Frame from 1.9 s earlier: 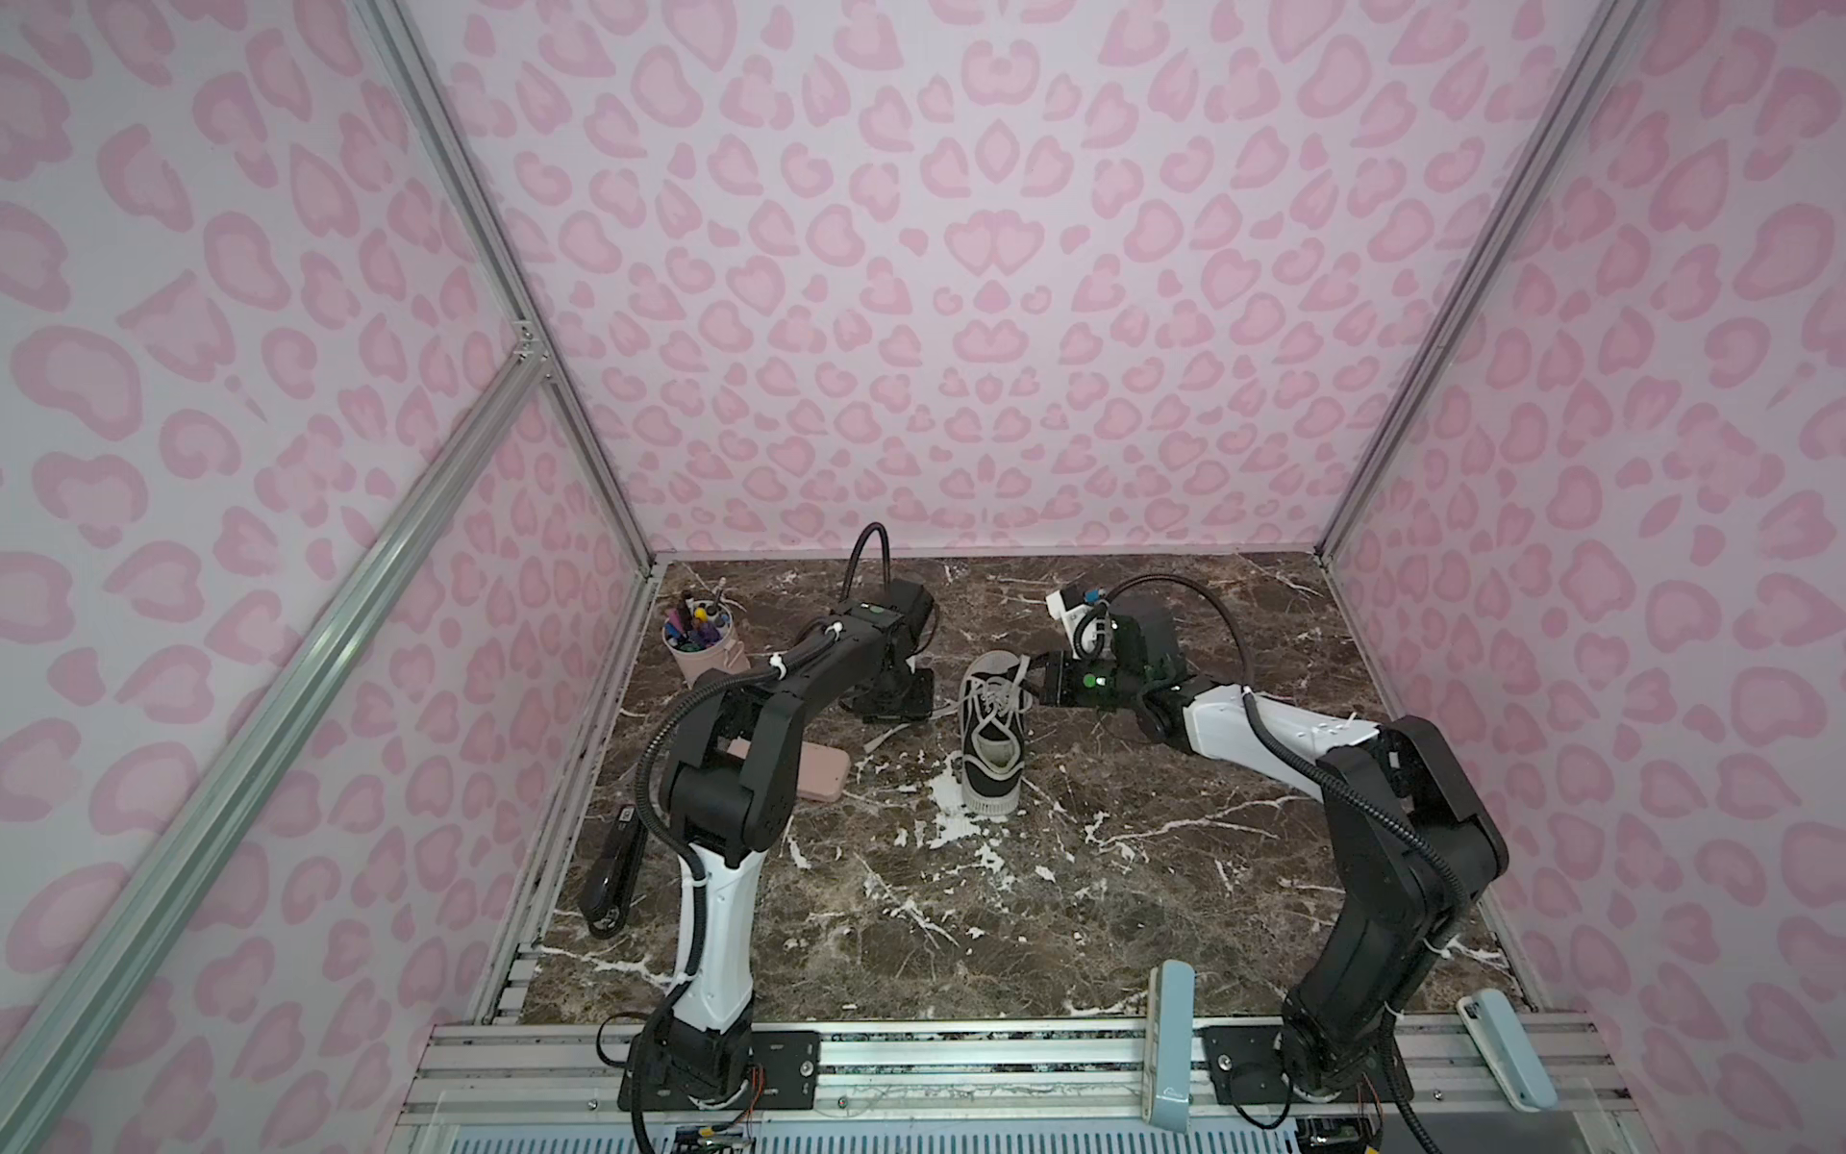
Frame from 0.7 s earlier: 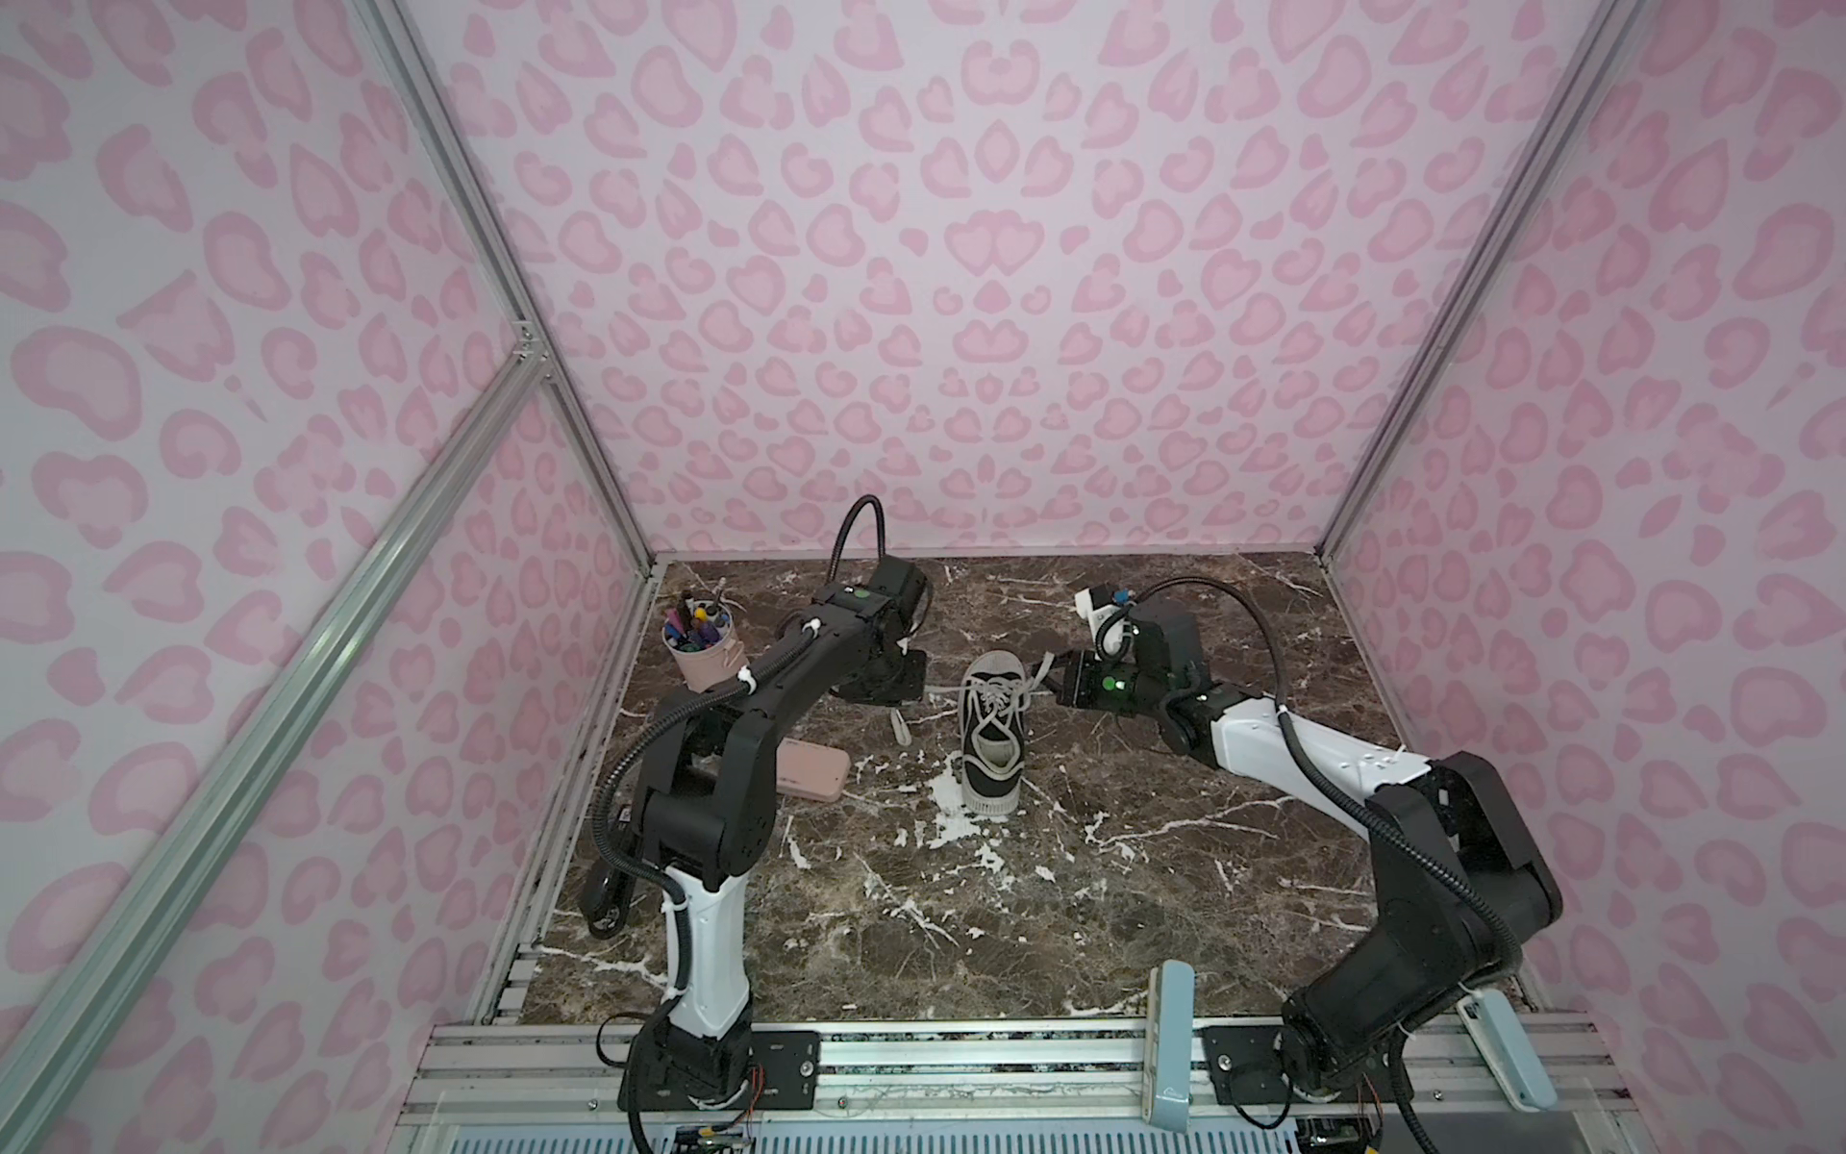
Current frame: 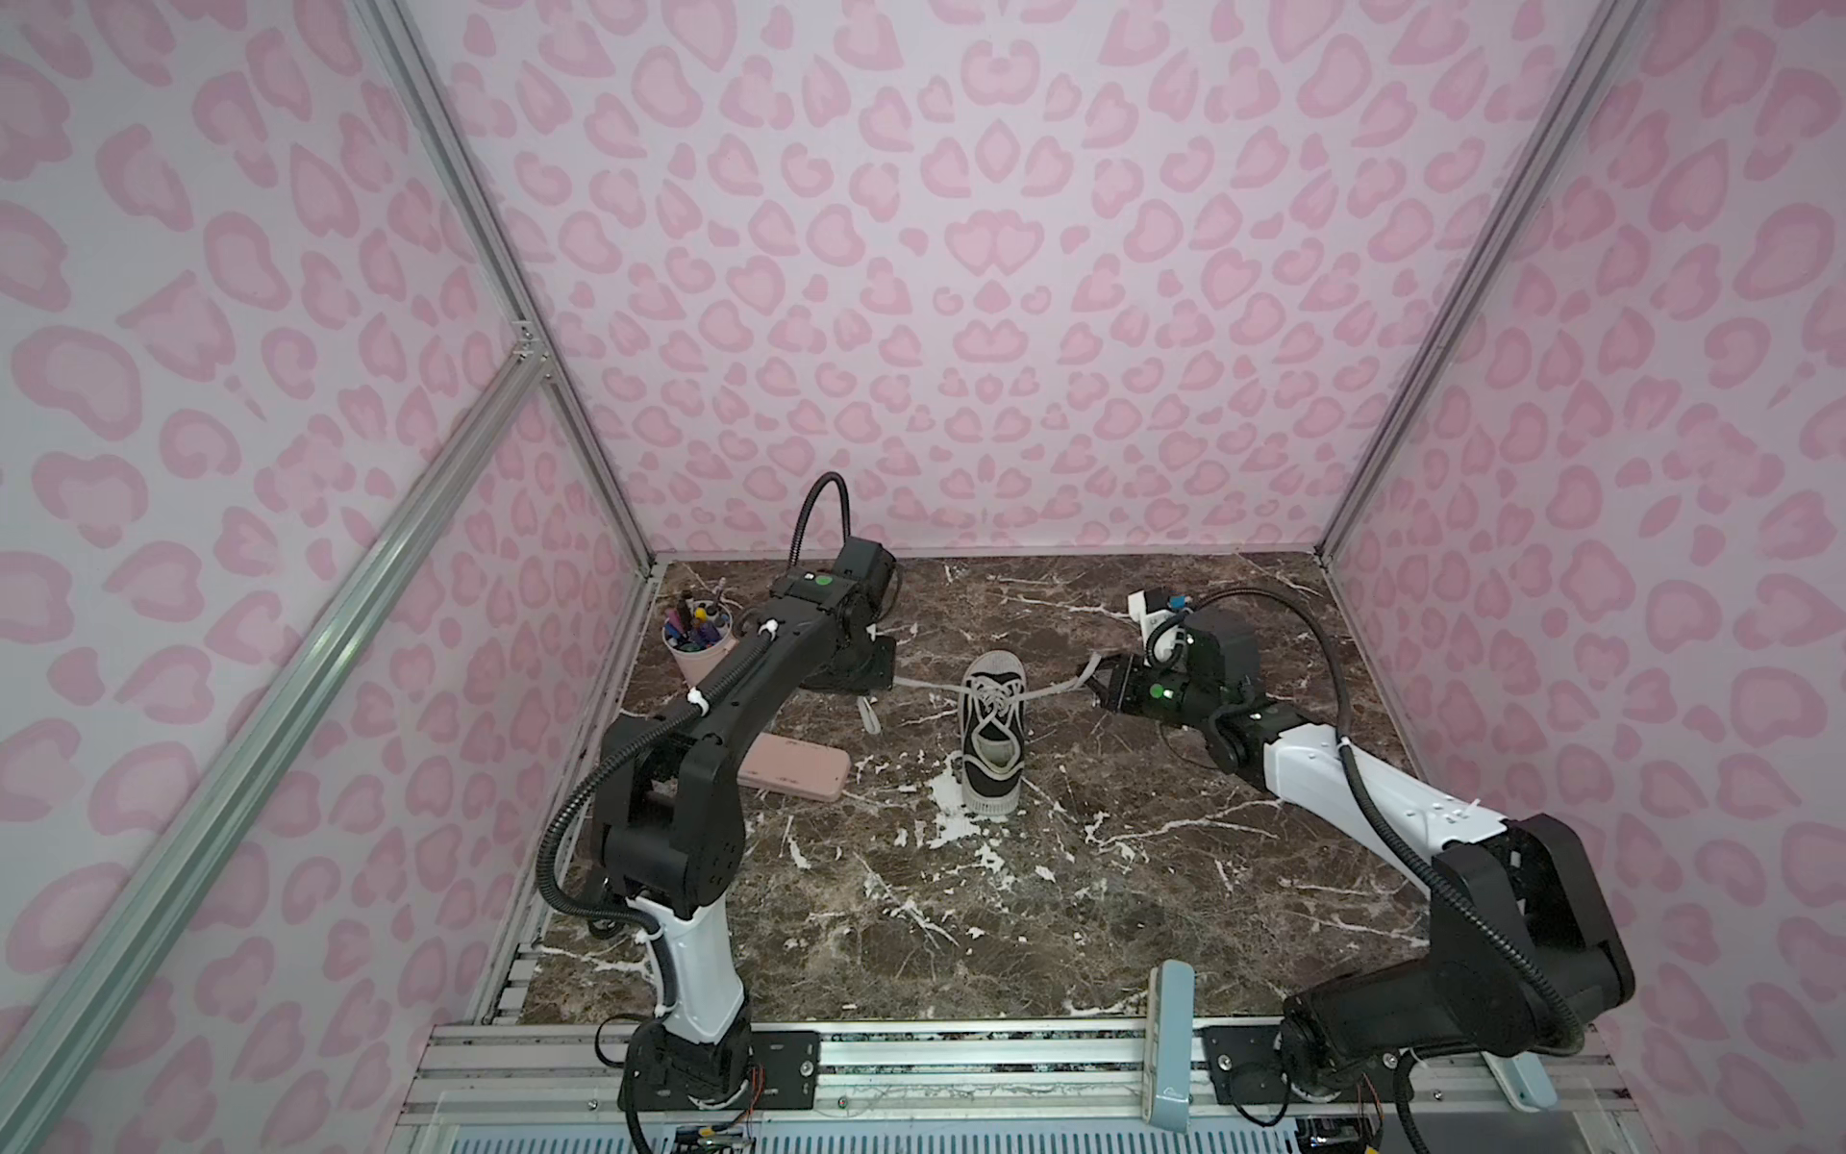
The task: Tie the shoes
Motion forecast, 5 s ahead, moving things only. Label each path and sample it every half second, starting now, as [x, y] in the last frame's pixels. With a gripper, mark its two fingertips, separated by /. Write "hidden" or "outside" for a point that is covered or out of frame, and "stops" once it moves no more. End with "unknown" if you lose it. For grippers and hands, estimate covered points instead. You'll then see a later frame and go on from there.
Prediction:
robot's left gripper: [862, 687]/[862, 687] [853, 682]/[853, 682] [859, 692]/[859, 692] [843, 698]/[843, 698] [836, 701]/[836, 701] [831, 704]/[831, 704] [826, 710]/[826, 710] [827, 710]/[827, 710] [832, 710]/[832, 710] [852, 710]/[852, 710] [823, 704]/[823, 704]
robot's right gripper: [1079, 670]/[1079, 670] [1145, 688]/[1145, 688] [1171, 719]/[1171, 719] [1181, 727]/[1181, 727] [1191, 737]/[1191, 737] [1195, 746]/[1195, 746] [1202, 751]/[1202, 751] [1202, 749]/[1202, 749] [1197, 749]/[1197, 749] [1164, 726]/[1164, 726] [1200, 750]/[1200, 750]

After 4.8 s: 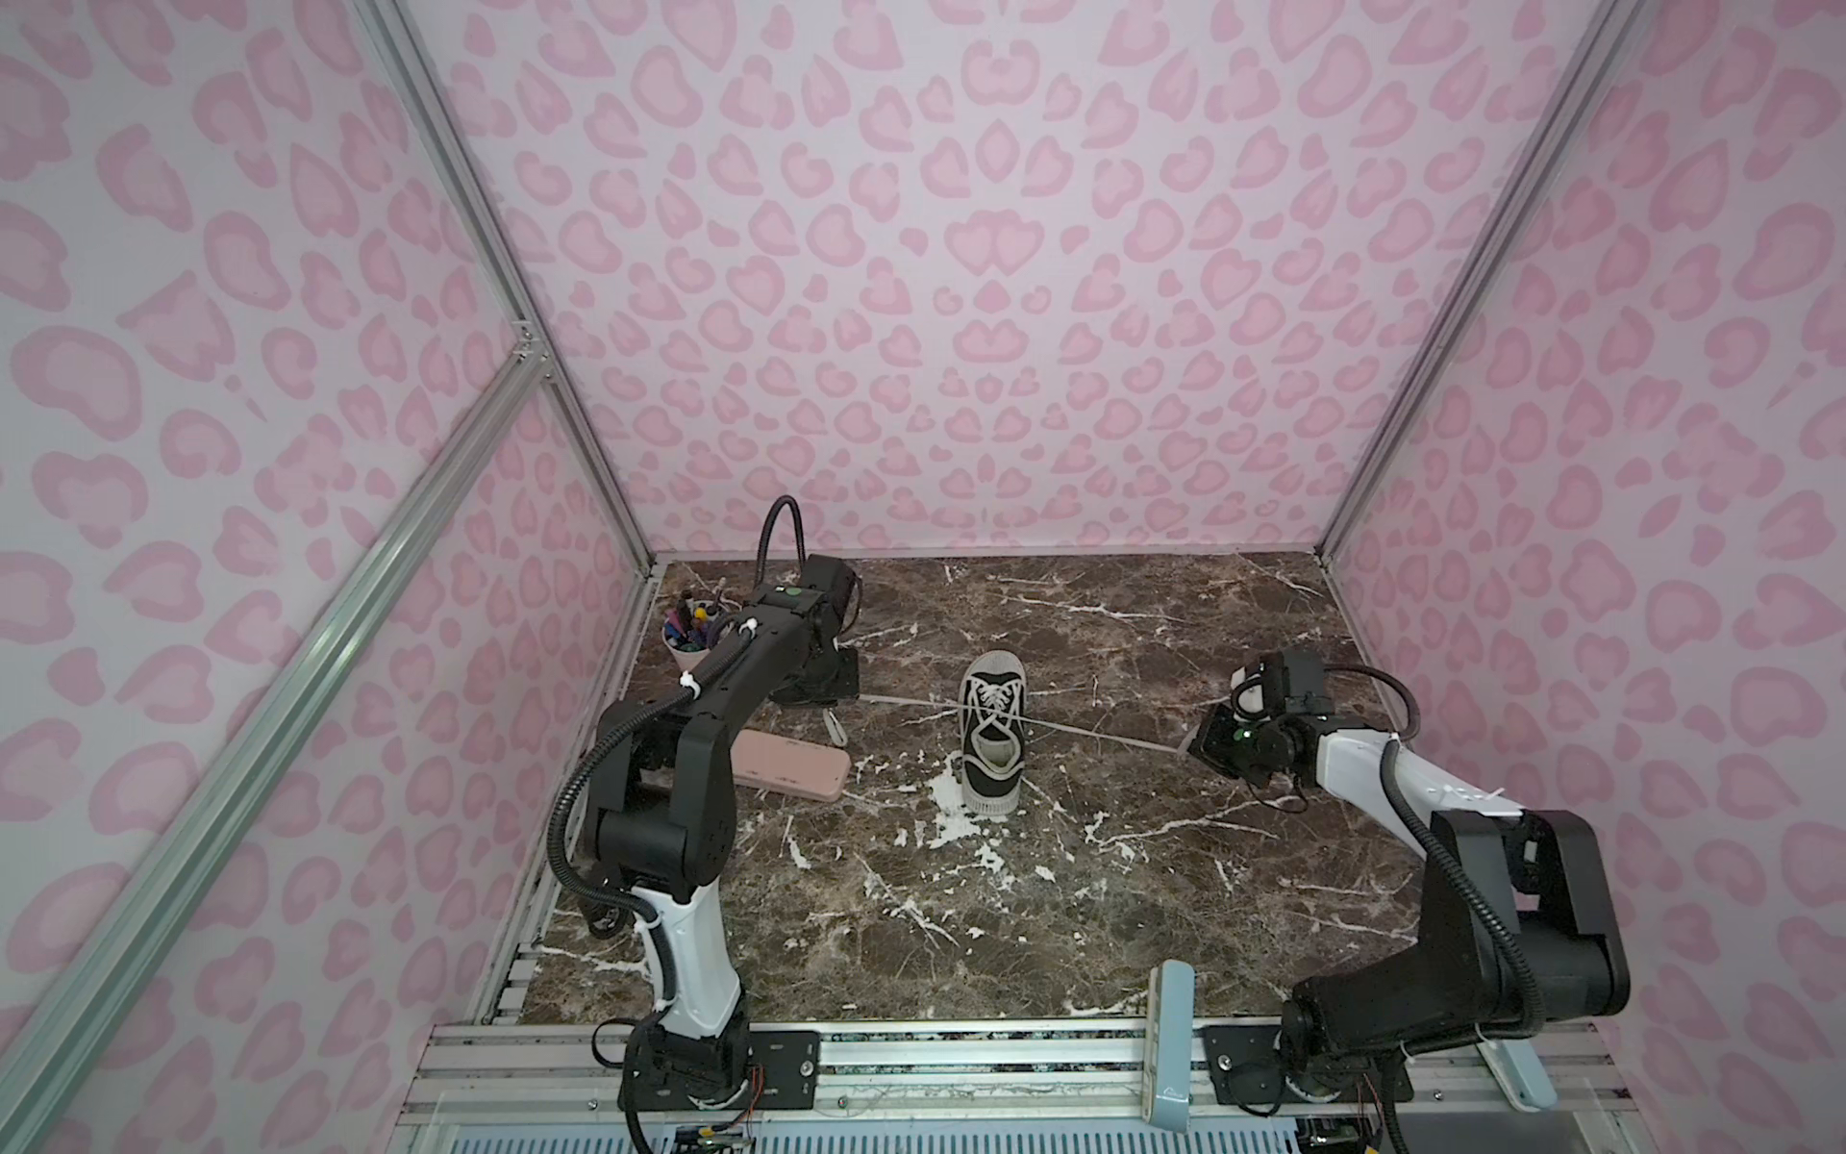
robot's left gripper: [825, 702]/[825, 702] [822, 709]/[822, 709] [846, 715]/[846, 715] [857, 717]/[857, 717] [872, 733]/[872, 733] [868, 754]/[868, 754] [863, 775]/[863, 775] [864, 787]/[864, 787] [864, 792]/[864, 792] [840, 803]/[877, 800] [812, 786]/[876, 789]
robot's right gripper: [1190, 748]/[1190, 748] [1203, 751]/[1203, 751] [1176, 735]/[1176, 735] [1103, 691]/[1103, 691] [1032, 653]/[1032, 653] [975, 639]/[975, 639] [943, 654]/[943, 654] [919, 668]/[919, 668] [906, 678]/[928, 682] [952, 651]/[978, 656] [1057, 671]/[1084, 679]

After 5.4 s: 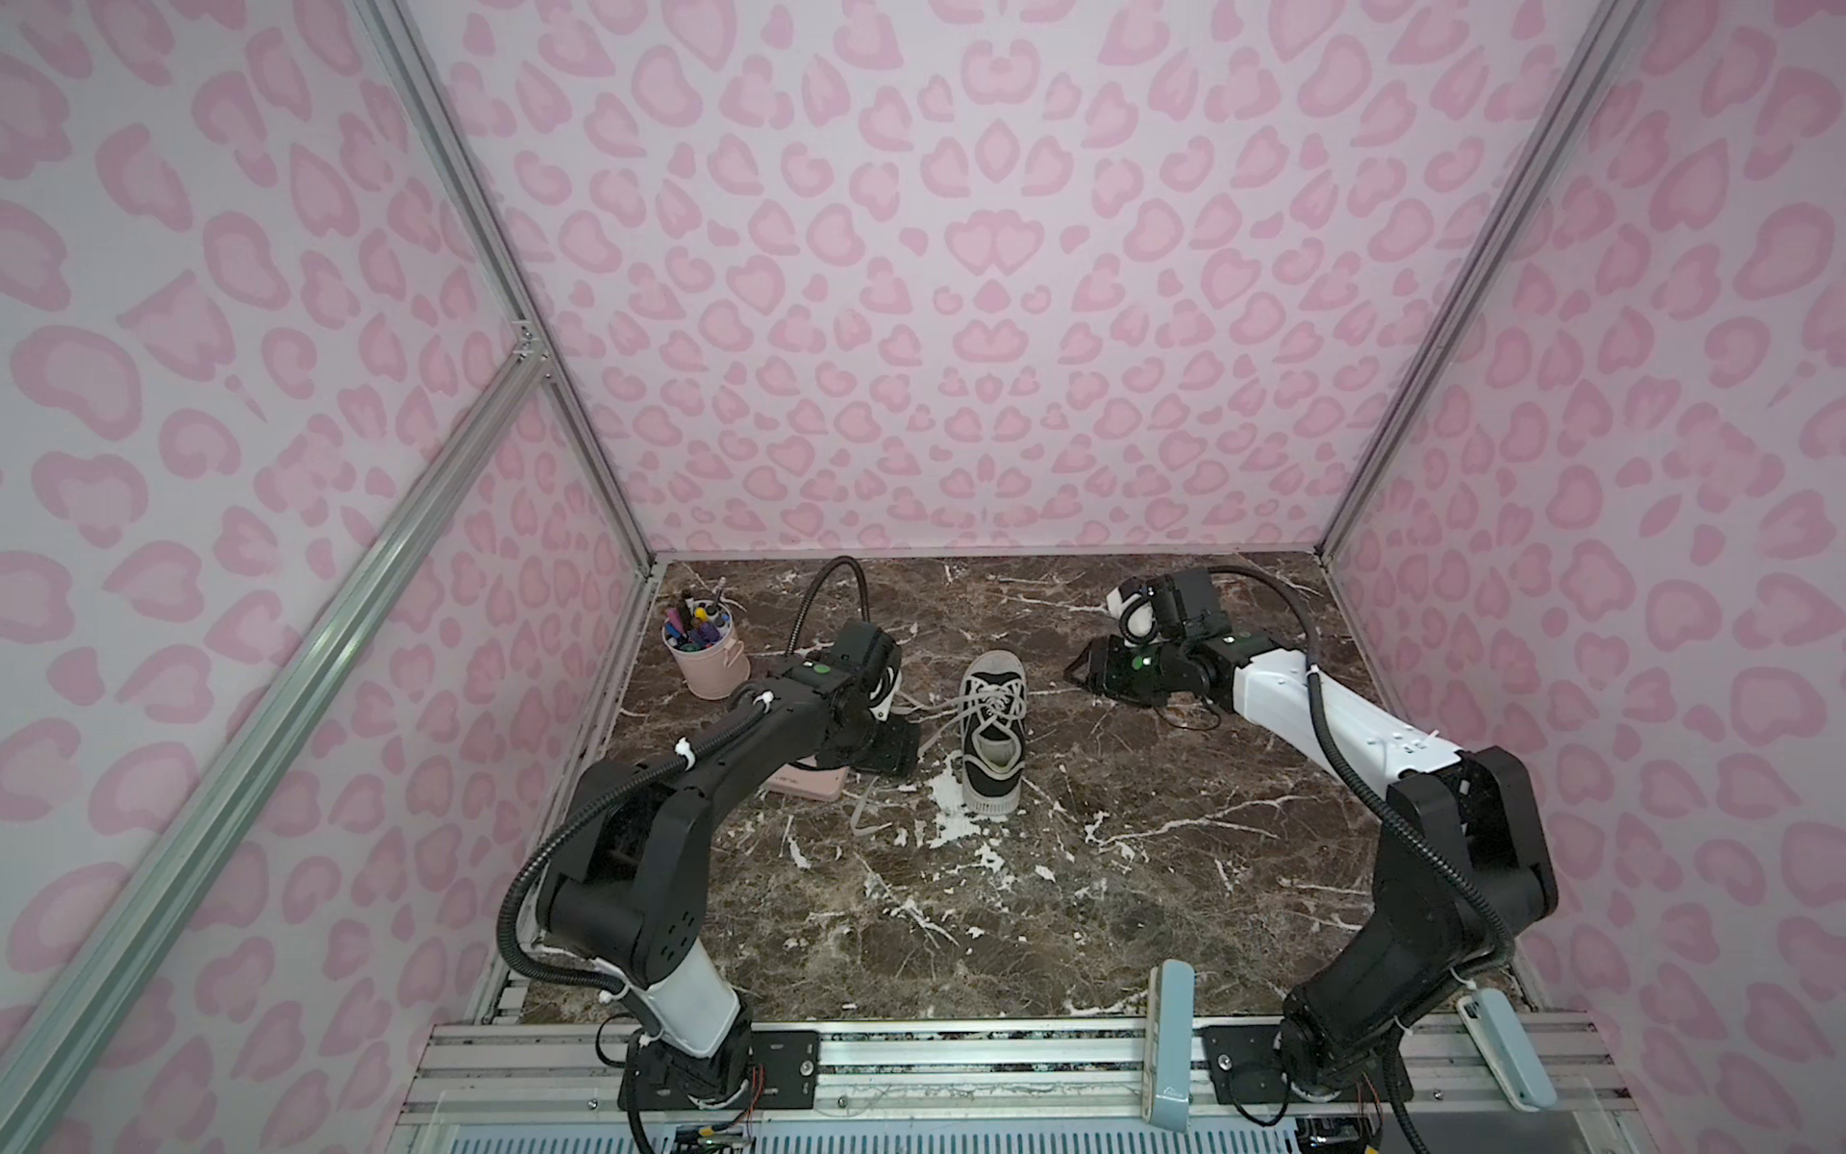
robot's left gripper: [862, 760]/[913, 767] [910, 736]/[948, 742] [929, 738]/[954, 742] [944, 727]/[946, 728] [974, 686]/[975, 686] [1002, 675]/[1002, 675] stops
robot's right gripper: [1067, 675]/[1092, 683] [1075, 676]/[1100, 685] [1083, 678]/[1108, 688] [1090, 688]/[1115, 698] [1088, 691]/[1112, 701] [1090, 689]/[1114, 699] [1086, 698]/[1108, 708] [1045, 671]/[1063, 682] [1021, 671]/[1031, 679] stops

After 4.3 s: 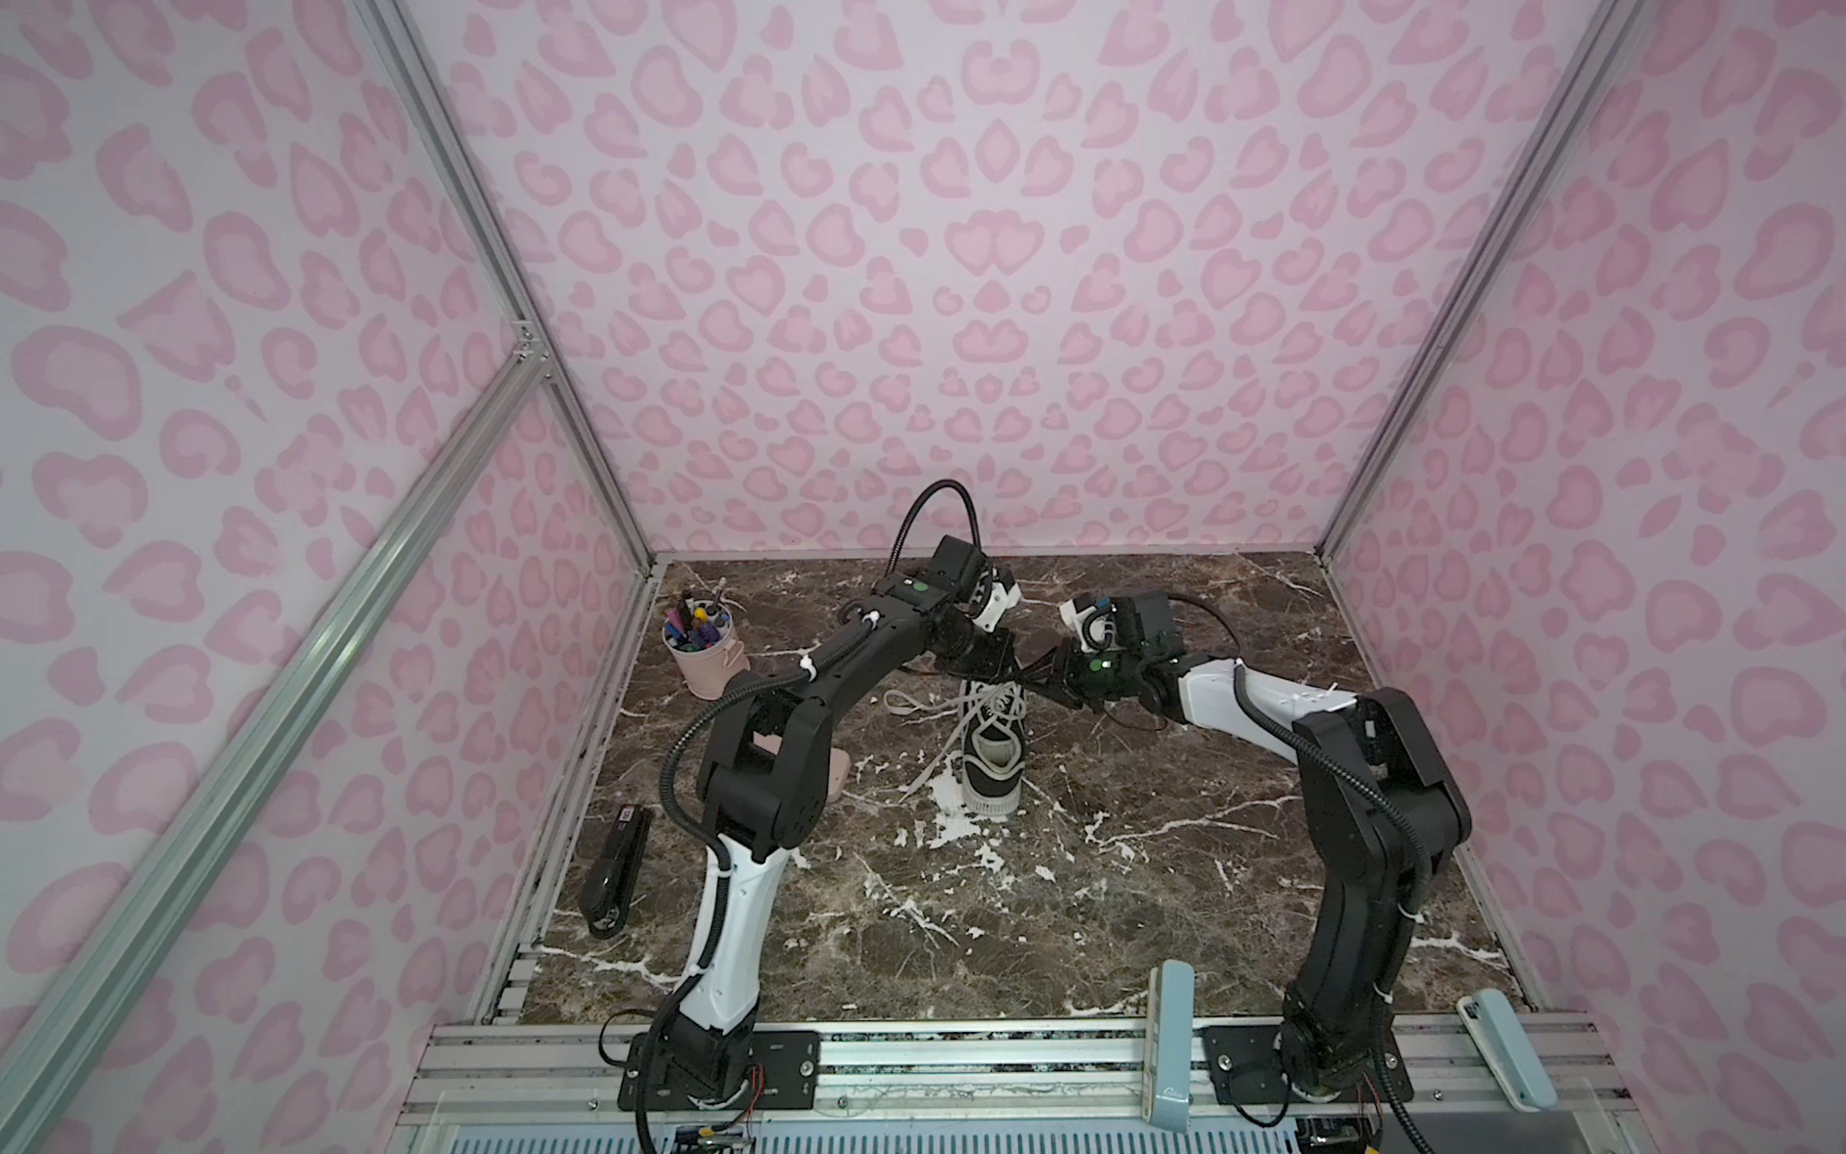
robot's left gripper: [1010, 675]/[1019, 676] [1007, 678]/[1019, 679] [986, 669]/[1009, 672] [962, 676]/[985, 678] [953, 686]/[976, 687] [952, 686]/[974, 688] [946, 688]/[970, 690] [942, 701]/[964, 704] [947, 693]/[965, 698] [947, 698]/[960, 703] [960, 704]/[964, 705]

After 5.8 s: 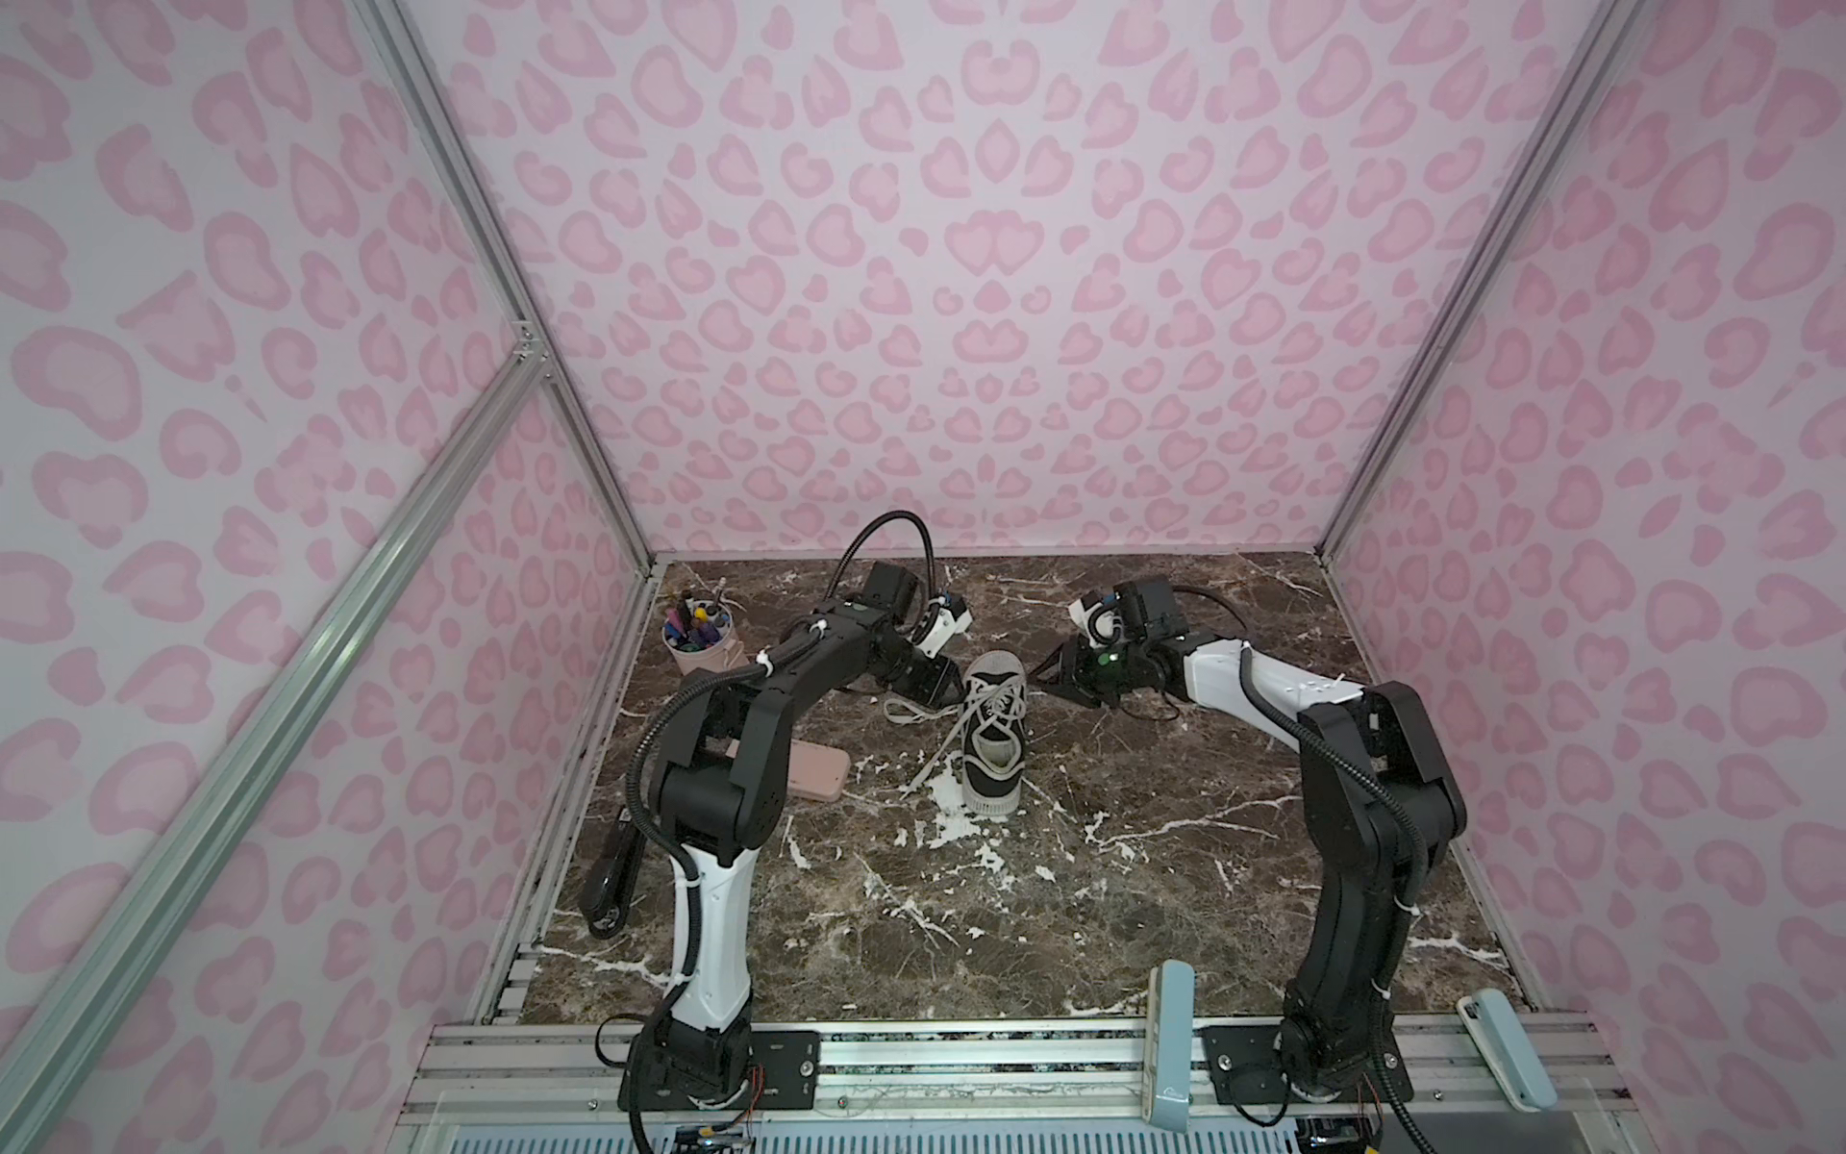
robot's left gripper: [948, 692]/[965, 699] [946, 700]/[961, 706] [960, 702]/[961, 703] [956, 694]/[956, 694] [957, 696]/[957, 696] [967, 696]/[967, 696] [973, 694]/[973, 694] [984, 696]/[984, 696] [991, 702]/[991, 702] stops
robot's right gripper: [1029, 679]/[1040, 686] [1031, 680]/[1042, 687] [1032, 683]/[1042, 689] [1029, 684]/[1039, 691] [1003, 677]/[1007, 680] [998, 679]/[1001, 682] [1027, 687]/[1032, 692] [1030, 709]/[1033, 712] [1023, 711]/[1025, 713] [1017, 704]/[1019, 707] [1013, 699]/[1015, 702]

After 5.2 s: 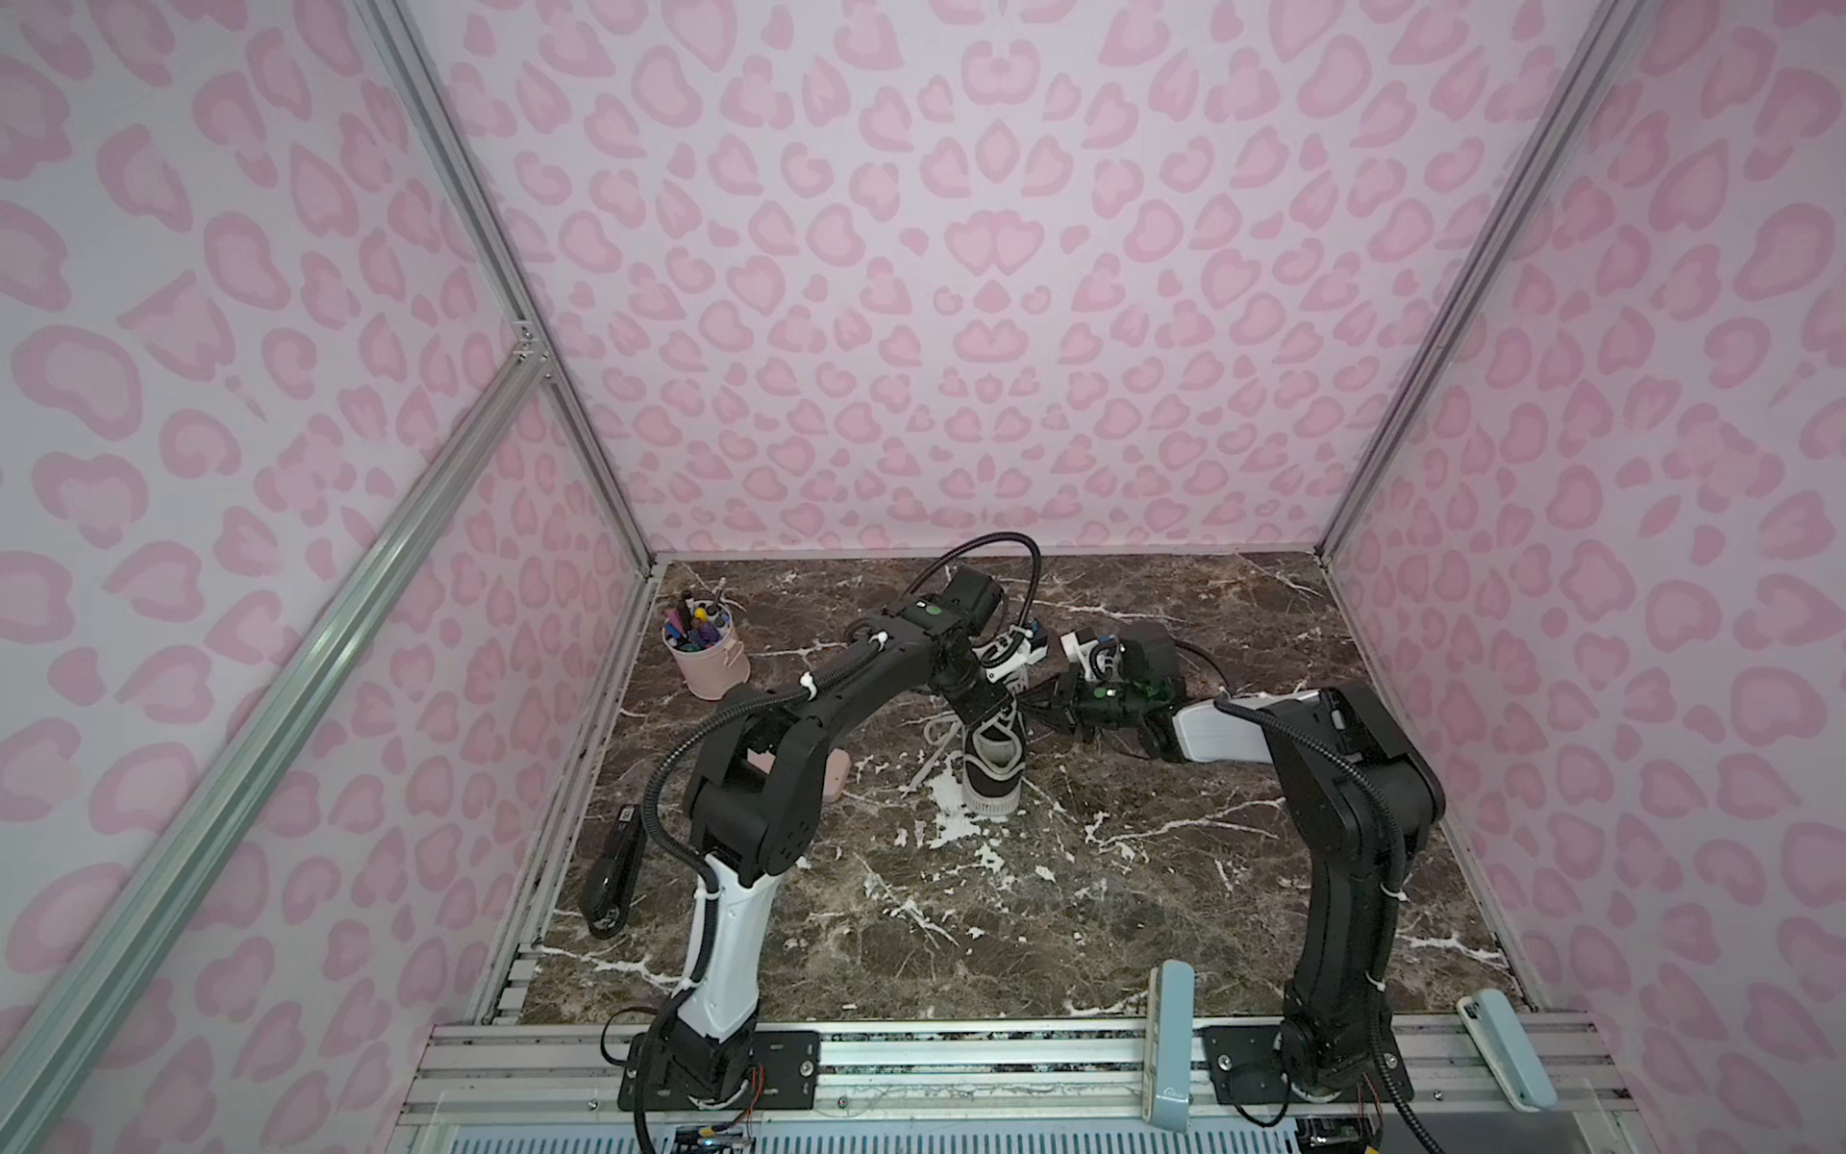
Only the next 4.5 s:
robot's left gripper: [994, 710]/[994, 710] [996, 714]/[996, 714] [997, 715]/[997, 715] [998, 716]/[998, 716] [1000, 719]/[1000, 719] [1007, 719]/[1007, 719] [998, 710]/[1005, 719] [982, 677]/[1001, 693] [999, 670]/[1023, 684] [1005, 679]/[1028, 692]

